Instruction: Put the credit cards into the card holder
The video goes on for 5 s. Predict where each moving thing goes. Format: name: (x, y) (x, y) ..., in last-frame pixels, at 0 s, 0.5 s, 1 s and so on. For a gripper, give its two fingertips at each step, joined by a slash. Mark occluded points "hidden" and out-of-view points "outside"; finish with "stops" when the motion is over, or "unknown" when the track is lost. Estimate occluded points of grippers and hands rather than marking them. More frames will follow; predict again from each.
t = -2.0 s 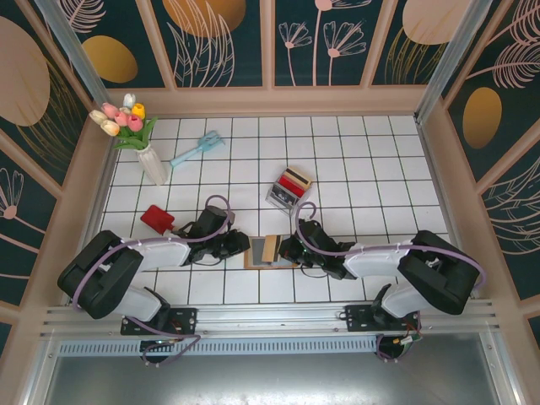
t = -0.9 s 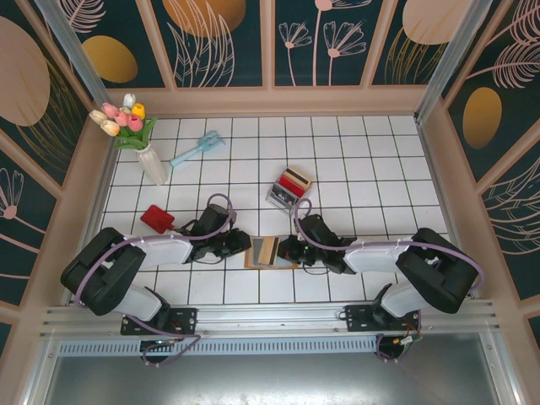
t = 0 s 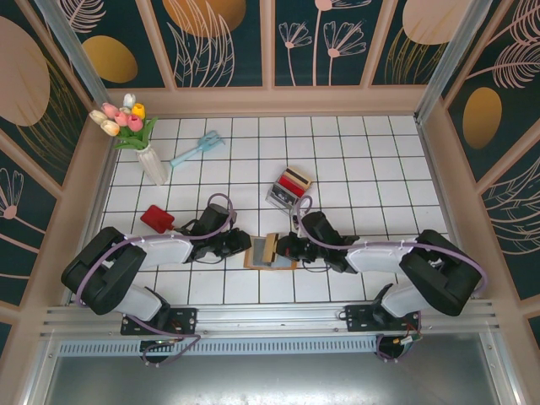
gold card with black stripe: (271, 248) (269, 252) (265, 252) (267, 253) (263, 254) (257, 253) (256, 253) (255, 252) (257, 252) stops
robot's left gripper: (246, 246)/(251, 244) (246, 246)/(251, 244) (246, 246)/(251, 244) (247, 246)/(251, 244) (247, 246)/(251, 244) (246, 246)/(251, 244) (246, 246)/(251, 244) (244, 245)/(249, 243) (241, 237)/(247, 234) (265, 245)/(270, 243) (264, 247)/(268, 246)
robot's right gripper: (275, 248)/(275, 248) (274, 253)/(274, 253) (271, 252)/(271, 252) (277, 253)/(277, 253) (270, 254)/(270, 254) (263, 254)/(265, 255) (268, 255)/(268, 255) (264, 254)/(267, 255) (279, 254)/(281, 254) (281, 253)/(282, 253) (288, 252)/(289, 252)

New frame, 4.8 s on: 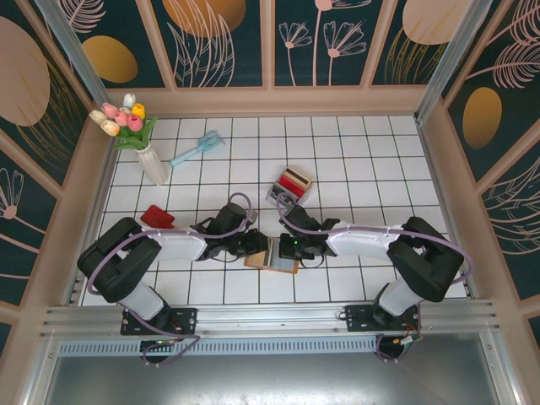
gold card with black stripe: (296, 178) (296, 178) (296, 178) (296, 183) (297, 188) (297, 191) (297, 191) (297, 191) hidden hidden hidden
robot's left gripper: (264, 247)/(268, 246) (261, 245)/(266, 243) (258, 211)/(268, 205) (268, 199)/(278, 191) (268, 200)/(278, 192) (269, 200)/(276, 194) (267, 200)/(273, 196) (248, 196)/(257, 191) (226, 199)/(235, 191) stops
robot's right gripper: (284, 252)/(285, 252) (289, 242)/(293, 242) (313, 184)/(325, 186) (302, 162)/(315, 166) (297, 183)/(307, 187) (296, 182)/(309, 181) (284, 184)/(293, 182) (277, 192)/(286, 190) (276, 197)/(286, 193) (281, 196)/(290, 192) (283, 193)/(289, 190)

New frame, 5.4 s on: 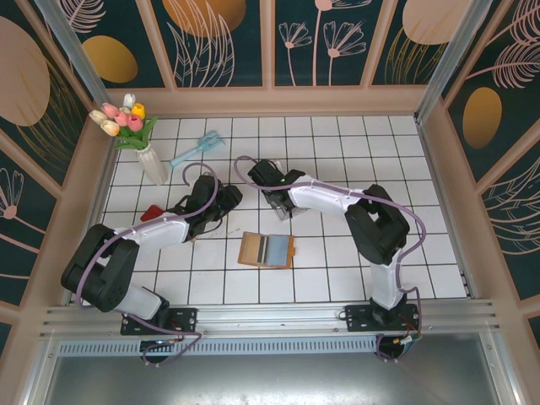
black VIP card: (276, 200) (277, 196) (284, 187) (281, 187) (271, 193) (262, 218) (257, 242) (259, 247) stops
robot's left gripper: (227, 202)/(237, 194) (228, 202)/(238, 194) (238, 197)/(249, 188) (262, 188)/(266, 183) (266, 185)/(266, 185) (251, 224)/(251, 224) (254, 235)/(254, 235) (254, 244)/(254, 244) (251, 240)/(252, 240) (252, 242)/(253, 242) (256, 245)/(257, 245)
robot's right gripper: (284, 193)/(288, 190) (285, 189)/(287, 188) (283, 181)/(283, 181) (283, 183)/(283, 183) (281, 184)/(281, 184) (288, 223)/(296, 226) (289, 240)/(297, 243) (288, 241)/(294, 244) (288, 246)/(291, 248) stops

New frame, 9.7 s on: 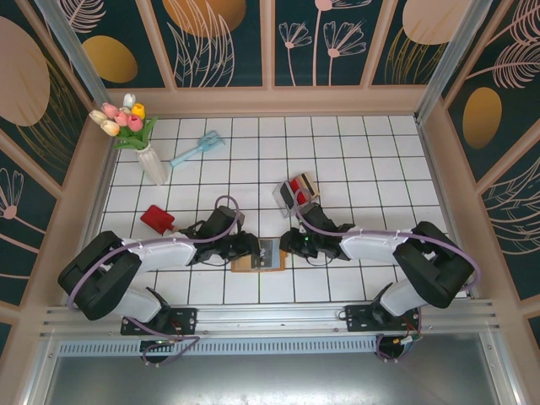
robot's left gripper: (252, 250)/(259, 247) (258, 250)/(264, 248) (262, 253)/(269, 251) (244, 240)/(257, 237) (227, 241)/(242, 237) (228, 247)/(241, 244) (234, 247)/(244, 244) (231, 243)/(241, 239) (216, 238)/(229, 232) (237, 221)/(251, 216) (268, 194)/(280, 188)
robot's right gripper: (282, 245)/(288, 247) (282, 248)/(286, 250) (282, 248)/(286, 250) (288, 240)/(297, 242) (273, 244)/(281, 245) (272, 249)/(279, 250) (266, 246)/(272, 247) (251, 243)/(258, 244) (256, 238)/(265, 239) (306, 207)/(315, 210) (310, 179)/(320, 179)

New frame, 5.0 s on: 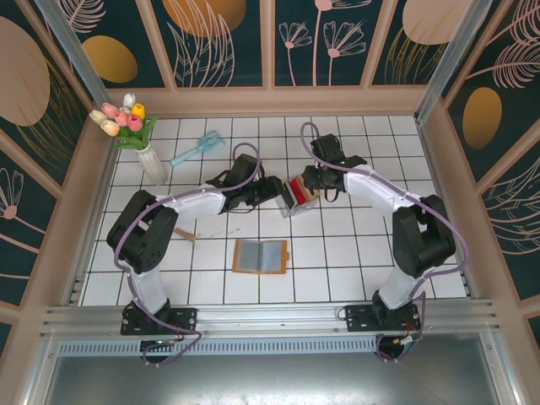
gold card with black stripe: (305, 186) (306, 188) (307, 188) (307, 187) (307, 186) (307, 181) (300, 190) (284, 225) (272, 247) (267, 254) (262, 254)
robot's left gripper: (268, 194)/(280, 188) (271, 201)/(283, 195) (272, 202)/(283, 197) (273, 201)/(283, 196) (273, 201)/(283, 196) (272, 202)/(283, 196) (260, 200)/(272, 195) (234, 219)/(247, 213) (225, 242)/(239, 235) (229, 247)/(242, 241) (232, 248)/(243, 244)
robot's right gripper: (310, 179)/(320, 179) (308, 186)/(320, 185) (309, 183)/(322, 181) (311, 183)/(320, 181) (313, 181)/(318, 180) (310, 172)/(313, 171) (309, 180)/(309, 180) (291, 224)/(291, 224) (277, 250)/(277, 250) (276, 252)/(276, 252) (268, 253)/(269, 253)

